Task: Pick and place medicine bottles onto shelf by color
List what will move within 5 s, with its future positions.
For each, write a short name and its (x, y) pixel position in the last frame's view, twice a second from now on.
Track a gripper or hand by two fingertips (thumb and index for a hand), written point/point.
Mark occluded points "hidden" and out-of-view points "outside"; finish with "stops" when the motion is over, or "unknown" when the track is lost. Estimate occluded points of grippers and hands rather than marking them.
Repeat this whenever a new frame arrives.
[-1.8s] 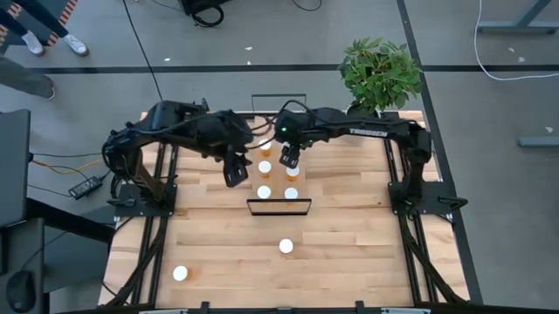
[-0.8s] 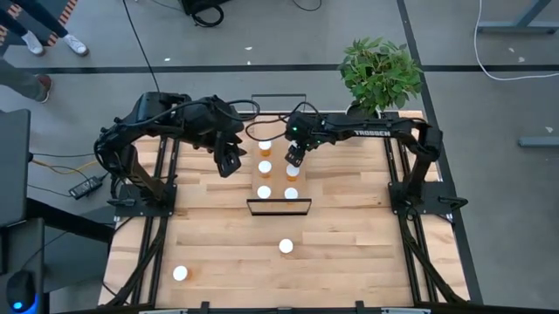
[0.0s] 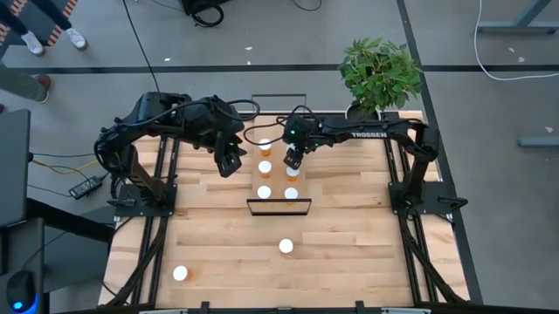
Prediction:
robot's left gripper: (241, 142)/(246, 153) (241, 142)/(246, 153) (241, 142)/(246, 153) (241, 142)/(246, 153) (241, 142)/(246, 153) (241, 148)/(246, 159) (240, 175)/(243, 186) (219, 229)/(222, 241) (183, 251)/(188, 271) (185, 269)/(194, 287) (168, 277)/(179, 294)
robot's right gripper: (289, 154)/(295, 145) (287, 155)/(293, 146) (286, 156)/(294, 144) (288, 157)/(296, 145) (283, 150)/(291, 138) (297, 163)/(304, 150) (305, 187)/(313, 172) (316, 215)/(324, 197) (317, 214)/(326, 196) (317, 211)/(325, 193) (320, 209)/(329, 191)

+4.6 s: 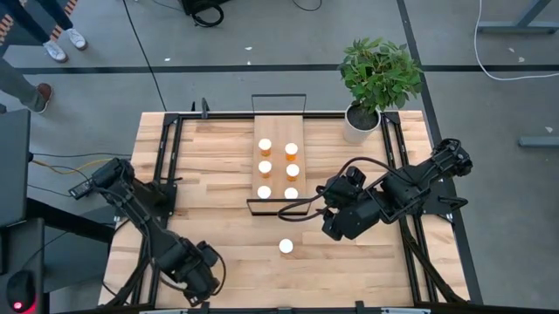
robot's left gripper: (184, 272)/(193, 291) (169, 277)/(180, 294) (163, 275)/(174, 292) (166, 271)/(177, 288) (177, 269)/(187, 286) (178, 268)/(189, 283) (179, 269)/(188, 282) (180, 269)/(187, 281) (186, 262)/(192, 275) (198, 247)/(201, 261) (218, 216)/(218, 231)

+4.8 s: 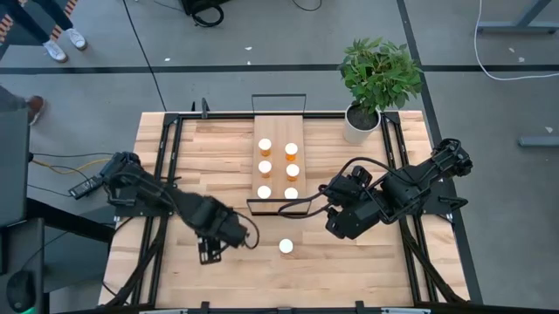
orange medicine bottle with white cap: hidden hidden (240, 155) (249, 132) hidden hidden hidden hidden hidden hidden hidden
hand on the left: outside outside outside outside (234, 312)/(222, 296) (241, 312)/(229, 294) (250, 312)/(239, 292) (253, 311)/(244, 290) stops
robot's left gripper: (208, 229)/(209, 244) (229, 196)/(229, 211) (232, 161)/(234, 173) (237, 119)/(240, 131) (247, 110)/(251, 121) (254, 115)/(258, 126) (260, 119)/(262, 130) stops
robot's right gripper: (324, 209)/(334, 191) (327, 210)/(337, 193) (325, 204)/(336, 188) (319, 177)/(333, 164) (319, 168)/(333, 156) stops

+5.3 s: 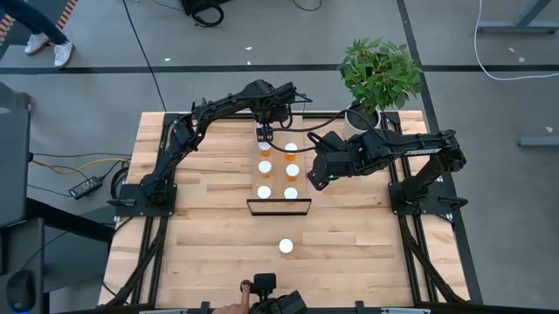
robot's left gripper: (263, 118)/(264, 132) (263, 115)/(265, 131) (264, 116)/(266, 132) (265, 112)/(266, 129) (271, 111)/(273, 129) (270, 105)/(277, 122) (270, 114)/(280, 130) (277, 159)/(282, 176) (273, 180)/(276, 195) (255, 175)/(258, 188) (250, 188)/(250, 201)
robot's right gripper: (317, 168)/(331, 156) (317, 168)/(331, 156) (317, 168)/(331, 156) (316, 165)/(331, 154) (315, 164)/(329, 153) (317, 177)/(329, 162) (321, 186)/(333, 171) (322, 200)/(332, 184) (317, 199)/(328, 184) (296, 224)/(301, 205) (288, 254)/(289, 232)

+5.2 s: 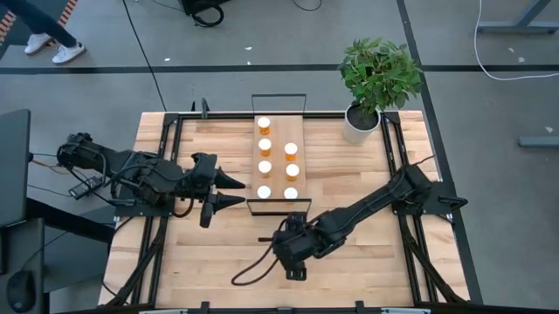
robot's right gripper: (283, 260)/(284, 237) (282, 259)/(285, 237) (283, 255)/(287, 234) (285, 257)/(291, 236) (284, 256)/(289, 238) (283, 252)/(287, 237) (284, 252)/(288, 239) (285, 257)/(290, 243) (286, 249)/(291, 235) (290, 221)/(297, 208) (286, 176)/(293, 164)

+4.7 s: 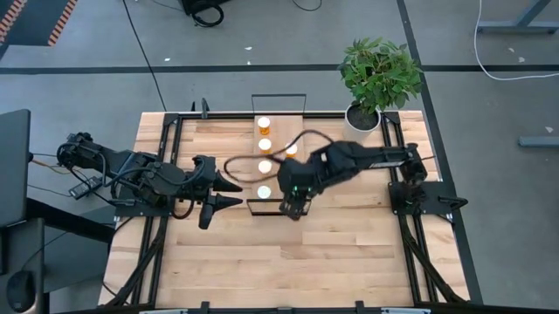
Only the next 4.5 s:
robot's left gripper: (243, 190)/(243, 201) (243, 190)/(243, 201) (243, 184)/(244, 195) (243, 179)/(245, 189) (242, 174)/(245, 184) (242, 172)/(245, 181) (245, 157)/(249, 165) (247, 142)/(251, 151) stops
robot's right gripper: (288, 202)/(295, 190) (286, 154)/(295, 143) (287, 120)/(296, 111) (290, 127)/(297, 117) (286, 116)/(293, 107) (288, 122)/(294, 113) (288, 124)/(294, 115) (284, 121)/(292, 113) (289, 130)/(296, 122) (287, 128)/(294, 120)

